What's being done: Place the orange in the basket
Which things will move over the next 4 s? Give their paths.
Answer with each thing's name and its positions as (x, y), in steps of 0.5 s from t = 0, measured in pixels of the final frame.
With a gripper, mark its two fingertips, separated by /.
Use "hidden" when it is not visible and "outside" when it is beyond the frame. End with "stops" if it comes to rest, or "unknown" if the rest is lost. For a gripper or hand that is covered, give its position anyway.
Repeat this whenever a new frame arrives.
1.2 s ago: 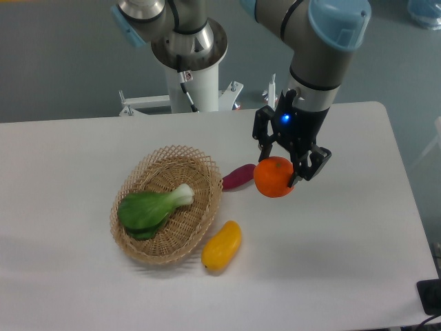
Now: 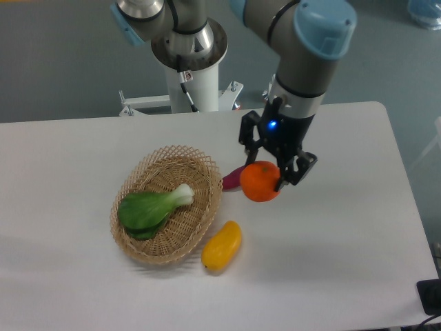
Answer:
orange: (260, 181) (200, 197) (165, 215) (161, 223) (157, 232) (159, 238) (164, 240) stops
gripper: (278, 187)/(253, 167) (215, 201)/(189, 184) (180, 218)/(158, 203) (168, 235)/(145, 222) (169, 237)/(145, 224) (171, 239)/(145, 224) (174, 240)/(141, 222) (177, 237)/(142, 220) (178, 238)/(143, 221)

